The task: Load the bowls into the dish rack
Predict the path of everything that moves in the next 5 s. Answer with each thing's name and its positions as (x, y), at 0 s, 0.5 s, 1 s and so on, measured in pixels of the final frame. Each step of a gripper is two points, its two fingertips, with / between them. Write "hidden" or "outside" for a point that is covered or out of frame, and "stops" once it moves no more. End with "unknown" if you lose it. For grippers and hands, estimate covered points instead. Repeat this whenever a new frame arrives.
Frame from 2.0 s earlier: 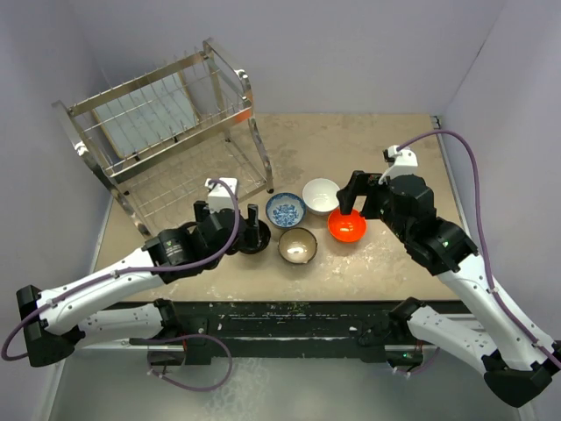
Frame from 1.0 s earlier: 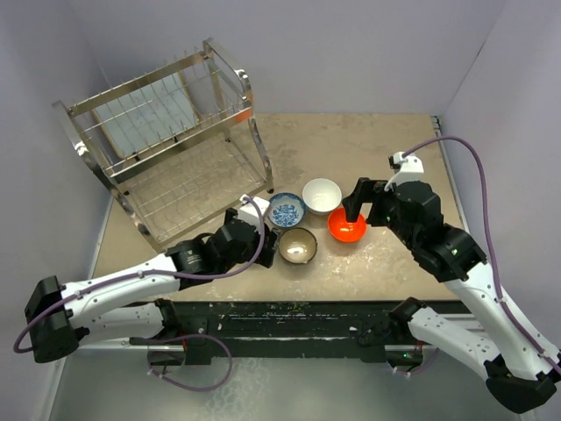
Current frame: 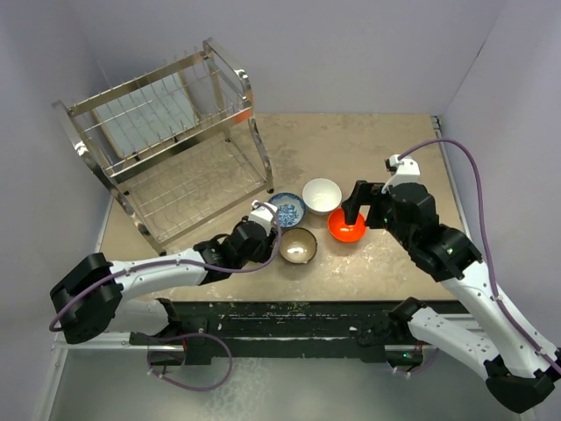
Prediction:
tan bowl with black interior: (253, 237) (249, 236) (241, 236) hidden (248, 206) (244, 191) (240, 176) (238, 164) (235, 151) (232, 155) (229, 157)
robot's left gripper: (257, 237)/(272, 244) (257, 243)/(266, 247) (260, 240)/(262, 241) (265, 236)/(267, 237) (256, 208)/(258, 209) (249, 182)/(250, 182) (235, 164)/(236, 163) (239, 138)/(239, 137) (235, 138)/(235, 138) (228, 146)/(228, 145) (219, 154)/(219, 151)

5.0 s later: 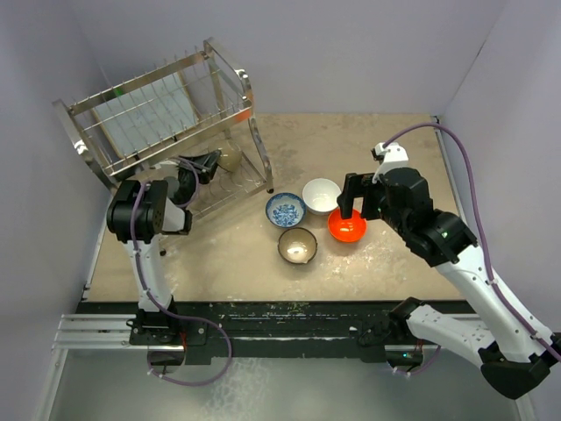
tan bowl with black interior: (229, 157) (227, 156) (223, 159) (218, 166) (218, 166) (218, 166) (218, 166) hidden hidden hidden hidden
robot's left gripper: (219, 155)/(219, 152) (216, 165)/(217, 153) (207, 171)/(213, 153) (202, 180)/(210, 160) (208, 173)/(224, 157) (226, 168)/(243, 156) (239, 151)/(256, 139) (231, 157)/(250, 144) (209, 165)/(230, 149) (185, 187)/(204, 167) (192, 187)/(211, 167)

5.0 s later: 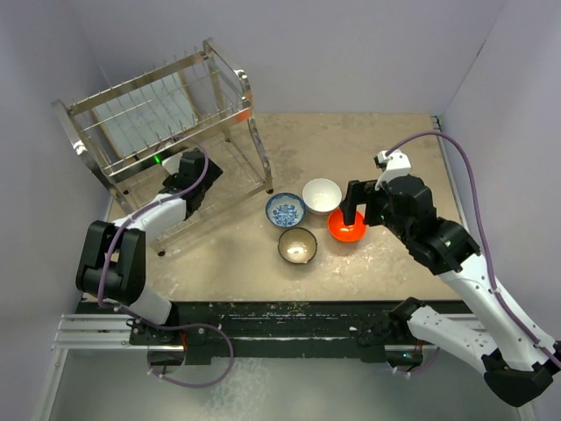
tan bowl with black interior: hidden (181, 167) (180, 168) (179, 168) (170, 172) (152, 181) (148, 183) stops
robot's left gripper: (192, 187)/(211, 167) (205, 167)/(225, 151) (211, 157)/(233, 143) (201, 154)/(225, 141) (190, 162)/(213, 147) (171, 178)/(191, 159) (168, 185)/(187, 165) (174, 182)/(197, 165) (202, 182)/(230, 172) (224, 205)/(253, 203) (264, 222)/(291, 234)

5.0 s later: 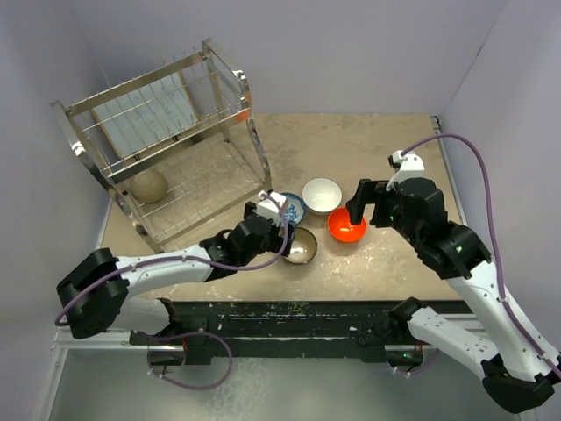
blue and white patterned bowl: (285, 210) (285, 210) hidden hidden hidden hidden hidden (254, 211) (253, 200) (249, 190) (246, 177)
robot's left gripper: (266, 220)/(293, 233) (296, 209)/(318, 224) (291, 208)/(309, 219) (292, 208)/(309, 218) (296, 209)/(305, 214) (293, 213)/(293, 213) (279, 222)/(279, 222) (263, 211)/(263, 211) (257, 195)/(257, 195) (248, 181)/(248, 181) (241, 173)/(241, 173)

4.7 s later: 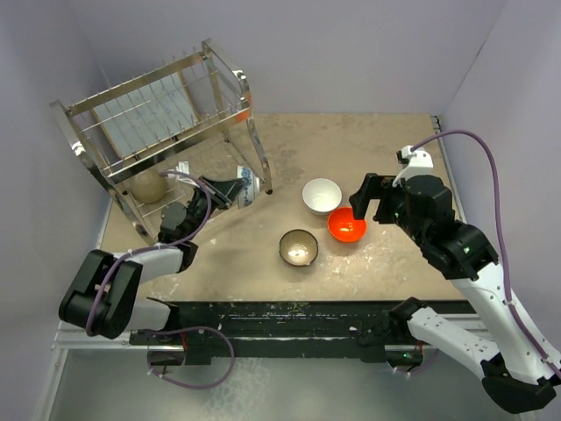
blue and white patterned bowl: (248, 186) (245, 169) (238, 158) (233, 153) (228, 157) (220, 159) (219, 166) stops
robot's left gripper: (244, 177)/(244, 177) (239, 160)/(239, 160) (234, 146)/(234, 146) (229, 145)/(229, 145) (222, 147)/(222, 147) (210, 161)/(210, 156) (204, 175)/(207, 163) (197, 183)/(204, 165) (203, 175)/(212, 163) (231, 167)/(240, 159) (235, 165)/(244, 157)

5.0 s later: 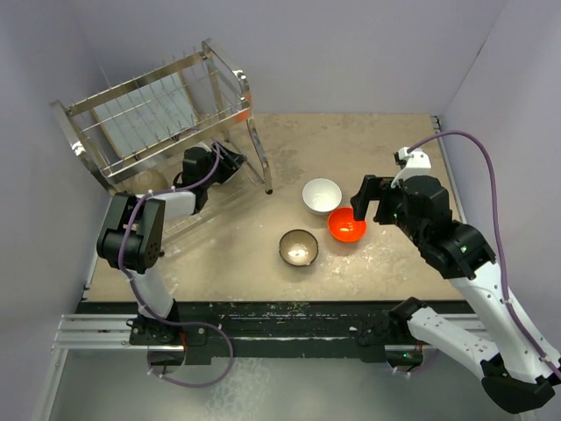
blue and white patterned bowl: (218, 168) hidden hidden (189, 163) (188, 163) (186, 163) (184, 163) (179, 165) stops
robot's left gripper: (234, 165)/(243, 157) (220, 164)/(230, 155) (200, 167)/(210, 157) (190, 177)/(200, 165) (204, 160)/(214, 148) (213, 153)/(223, 143) (202, 153)/(215, 143) (194, 161)/(209, 150) (203, 172)/(220, 162) (232, 202)/(251, 200) (303, 221)/(323, 234)
robot's right gripper: (354, 198)/(388, 197) (354, 199)/(388, 198) (353, 200)/(387, 199) (353, 201)/(386, 200) (349, 200)/(382, 199) (348, 199)/(382, 198) (348, 198)/(381, 197) (348, 198)/(381, 197) (350, 200)/(382, 198) (351, 202)/(383, 201) (357, 180)/(391, 181)

